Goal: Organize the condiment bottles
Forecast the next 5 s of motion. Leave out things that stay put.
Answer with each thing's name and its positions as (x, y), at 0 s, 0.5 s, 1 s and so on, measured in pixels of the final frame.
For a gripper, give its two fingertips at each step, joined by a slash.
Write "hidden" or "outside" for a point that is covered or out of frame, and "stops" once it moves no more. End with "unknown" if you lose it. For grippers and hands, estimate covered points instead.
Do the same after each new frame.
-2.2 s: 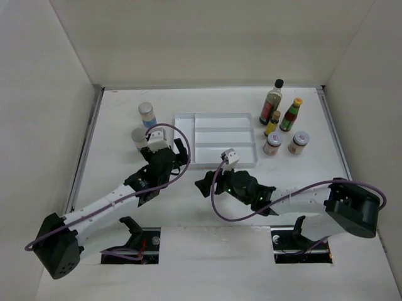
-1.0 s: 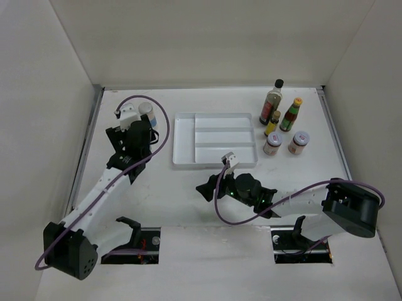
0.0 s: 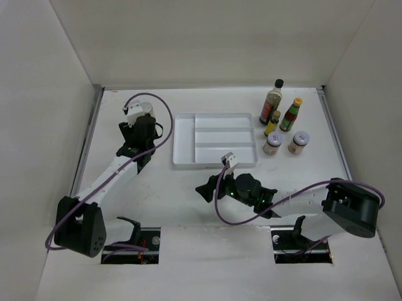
blue-label shaker with silver lid: hidden (168, 117) hidden hidden hidden (187, 114) stops
blue-label shaker with silver lid: (147, 115) hidden (147, 115) (147, 115) hidden hidden (151, 119) (164, 126) (184, 139) (183, 142) (183, 142)
robot's left gripper: (133, 133)/(146, 129) (169, 102)/(183, 99) (178, 102)/(191, 101) (176, 106)/(193, 104) (154, 95)/(177, 88) (136, 114)/(155, 106) (137, 111)/(149, 106) (156, 114)/(170, 111) (174, 132)/(187, 131) (169, 136)/(191, 134) (133, 138)/(153, 126)
robot's right gripper: (196, 188)/(208, 179) (200, 183)/(213, 176) (200, 182)/(213, 175) (200, 182)/(214, 175) (200, 182)/(214, 175) (200, 182)/(214, 175) (200, 182)/(214, 175) (202, 181)/(217, 174) (209, 175)/(219, 171) (212, 174)/(212, 174) (198, 153)/(199, 153)

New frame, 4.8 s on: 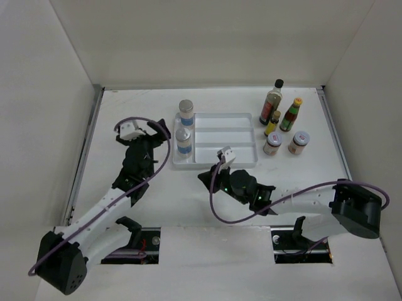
tall bottle with black cap: (271, 103) (271, 103) (271, 103) (271, 103) (269, 92) (224, 96) (210, 101) (205, 106) stops
robot's left gripper: (141, 128)/(163, 119) (142, 156)/(160, 144) (144, 155)/(160, 144) (148, 157)/(164, 147) stops
robot's right gripper: (198, 174)/(198, 174) (237, 85)/(256, 87) (269, 74)/(290, 80) (274, 84)/(284, 86) (272, 70)/(280, 71) (220, 71)/(228, 70) (208, 80)/(215, 79) (202, 90)/(209, 89) (205, 90)/(225, 89) (266, 91)/(286, 97) (272, 106)/(286, 112)

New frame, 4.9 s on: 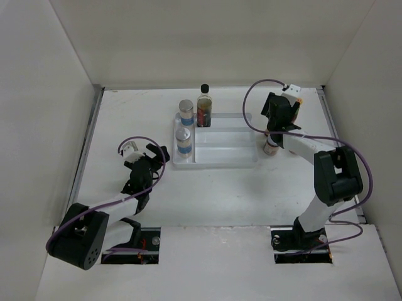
small yellow-label bottle: (273, 124) hidden (237, 108) (227, 113) (224, 115) stops
green-label sauce bottle with yellow cap: (291, 115) (291, 115) (291, 115) (291, 115) (291, 115) (291, 115) (291, 115) (290, 115) (256, 108) (244, 110) (244, 111)
robot's left gripper: (148, 157)/(164, 146) (148, 157)/(164, 146) (149, 156)/(165, 146) (149, 156)/(165, 146) (149, 156)/(165, 146) (150, 156)/(166, 146) (150, 157)/(166, 146) (150, 157)/(166, 147) (150, 156)/(166, 146) (142, 153)/(157, 141) (140, 155)/(155, 142)
robot's right gripper: (271, 105)/(286, 111) (275, 114)/(281, 116) (247, 97)/(253, 99) (227, 104)/(233, 105) (219, 107)/(233, 108) (281, 81)/(300, 91) (294, 95)/(312, 104) (293, 102)/(301, 105) (262, 89)/(270, 90) (242, 95)/(251, 96) (239, 99)/(256, 102)

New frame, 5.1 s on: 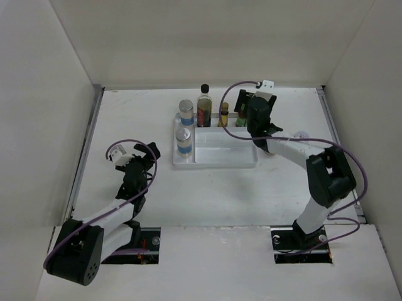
short jar with white lid: (273, 144) (273, 144) (273, 144) hidden (210, 150) (205, 152) stops
short jar with white lid: (298, 143) (298, 143) (298, 143) (298, 143) (298, 143) (298, 143) hidden hidden hidden hidden (248, 144)
robot's left gripper: (139, 155)/(153, 142) (137, 161)/(150, 147) (139, 162)/(152, 147) stops
robot's right gripper: (241, 99)/(261, 102) (266, 123)/(285, 132) (270, 134)/(283, 141) (256, 130)/(271, 135) (203, 144)/(217, 143) (197, 143)/(215, 141) (295, 113)/(313, 126) (294, 128)/(312, 139) (295, 134)/(308, 142) (264, 125)/(278, 129) (240, 140)/(255, 142)

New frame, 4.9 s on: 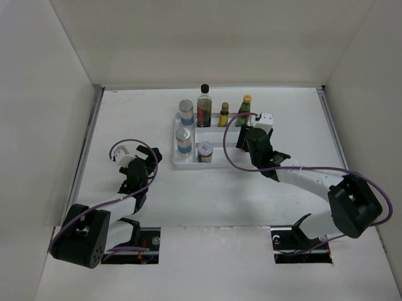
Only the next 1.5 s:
short jar with white lid: (249, 143) (245, 151) stops
robot's left gripper: (143, 162)/(156, 148) (141, 161)/(154, 146) (136, 161)/(150, 146) (131, 153)/(146, 138)
robot's right gripper: (241, 135)/(256, 137) (236, 143)/(255, 145) (268, 125)/(283, 135) (276, 137)/(287, 150)

